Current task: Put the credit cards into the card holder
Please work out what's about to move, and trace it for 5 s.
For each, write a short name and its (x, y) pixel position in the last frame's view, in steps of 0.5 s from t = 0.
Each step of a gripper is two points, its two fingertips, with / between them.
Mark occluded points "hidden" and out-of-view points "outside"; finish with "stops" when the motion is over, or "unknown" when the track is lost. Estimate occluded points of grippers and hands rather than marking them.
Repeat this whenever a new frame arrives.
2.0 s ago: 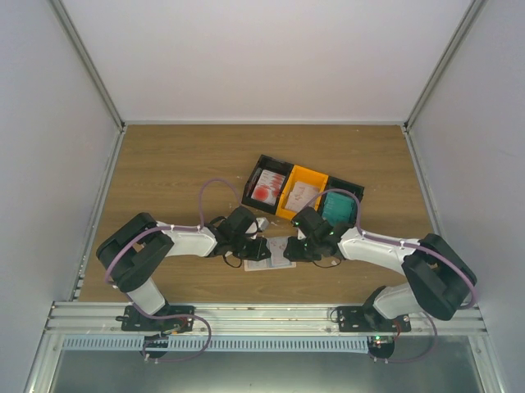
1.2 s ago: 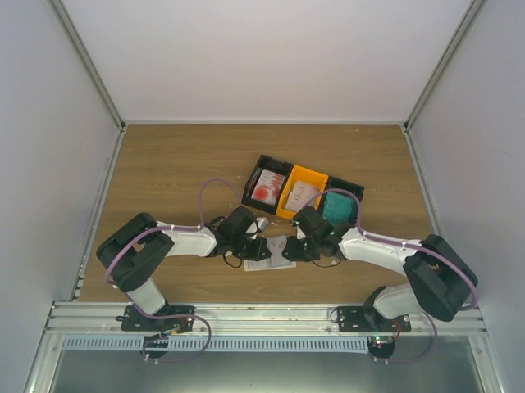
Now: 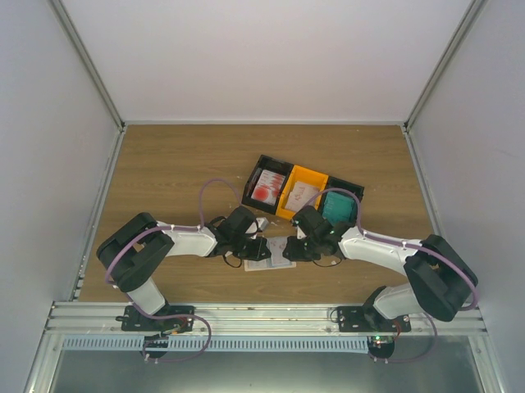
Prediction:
white patterned credit card: (280, 251) (280, 251) (280, 251) (281, 251) (280, 250) (280, 249) (277, 243) (264, 245) stops
robot's left gripper: (269, 256)/(270, 256) (269, 256)/(270, 256) (270, 255)/(271, 255) (271, 255)/(271, 255) (271, 255)/(271, 255) (270, 255)/(270, 255) (254, 240)/(261, 241) (234, 226)/(251, 226) (230, 218)/(246, 216) (241, 211)/(251, 206) (242, 213)/(251, 208)
robot's right gripper: (284, 255)/(289, 255) (285, 254)/(291, 255) (284, 255)/(291, 255) (285, 255)/(290, 255) (281, 254)/(285, 254) (282, 255)/(283, 256) (282, 246)/(289, 246) (255, 240)/(268, 239) (262, 179)/(274, 174) (259, 179)/(267, 172) (258, 192)/(267, 182)

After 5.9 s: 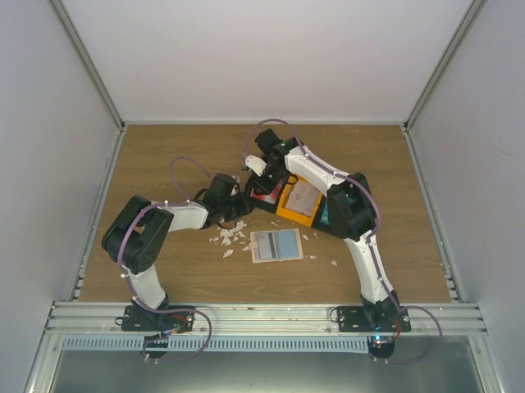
red and white credit card: (267, 188) (267, 188) (265, 183) (269, 171) (273, 162) (272, 163) (276, 157) (278, 155) (276, 158) (272, 165) (270, 168)
robot's left gripper: (250, 207)/(255, 204) (250, 206)/(254, 203) (249, 205)/(254, 203) (244, 198)/(256, 193) (255, 181)/(269, 177) (263, 172)/(273, 168) (272, 169)/(273, 168) (272, 166)/(273, 165) (271, 168)/(272, 168) (267, 174)/(268, 174) (265, 177)/(265, 177)
robot's right gripper: (256, 194)/(260, 189) (257, 203)/(260, 198) (259, 192)/(259, 191) (268, 168)/(268, 168) (274, 160)/(274, 160) (273, 160)/(274, 161) (277, 153)/(278, 155) (281, 152)/(282, 154) (281, 156)/(283, 158) (280, 165)/(283, 167) (281, 167)/(285, 168)

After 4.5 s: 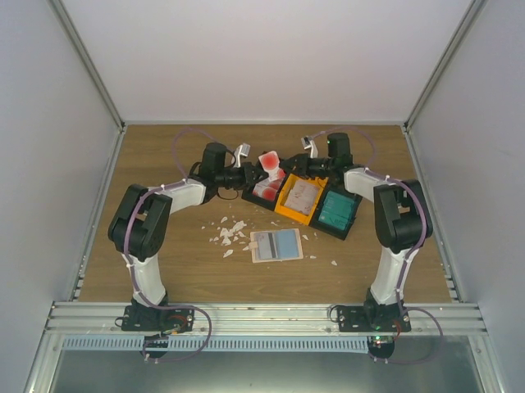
robot's right gripper: (280, 165)/(284, 167) (280, 166)/(284, 168) (277, 170)/(279, 170) (272, 170)/(273, 171) (272, 172)/(274, 173) (279, 163)/(282, 163) (277, 160)/(279, 160) (279, 156)/(281, 155) (274, 160)/(276, 159) (275, 159)/(277, 159) (273, 165)/(275, 164)

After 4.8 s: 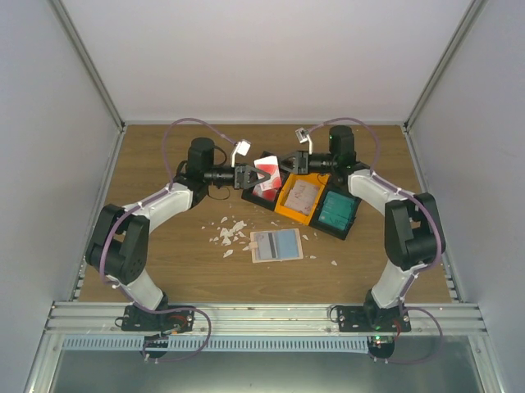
red and white credit card: (268, 173) (267, 171) (267, 171) (267, 171) (268, 171) (268, 171) (268, 171) (269, 172) (269, 169) (273, 165) (280, 160)
robot's right gripper: (274, 163)/(276, 163) (278, 159)/(283, 158) (277, 161)/(280, 161) (277, 160)/(282, 159) (277, 159)/(283, 159) (278, 159)/(283, 159) (277, 161)/(281, 161) (276, 163)/(279, 162) (275, 161)/(275, 160) (275, 158)/(275, 158) (285, 153)/(285, 153)

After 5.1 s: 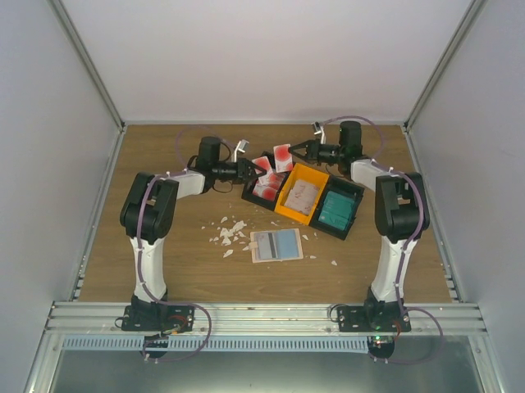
red and white credit card: (283, 158) (286, 160) (289, 160) (287, 167) (287, 174) (280, 203) (280, 212) (283, 214) (284, 221) (284, 236) (283, 243)
red and white credit card: (264, 171) (263, 175) (264, 177) (268, 182) stops
robot's left gripper: (265, 174)/(266, 173) (264, 178)/(265, 178) (265, 179)/(266, 179) (263, 178)/(272, 175) (255, 182)/(270, 181) (272, 200)/(278, 202) (277, 207)/(277, 207) (277, 208)/(277, 208) (258, 225)/(269, 226) (249, 248)/(263, 248) (254, 254)/(265, 253)
robot's right gripper: (289, 150)/(289, 150) (292, 153)/(292, 153) (296, 152)/(296, 152) (292, 159)/(292, 159) (293, 165)/(293, 165) (286, 194)/(286, 194) (290, 208)/(290, 207) (288, 214)/(288, 214) (292, 221)/(292, 221) (290, 236)/(290, 236) (288, 242)/(288, 243)

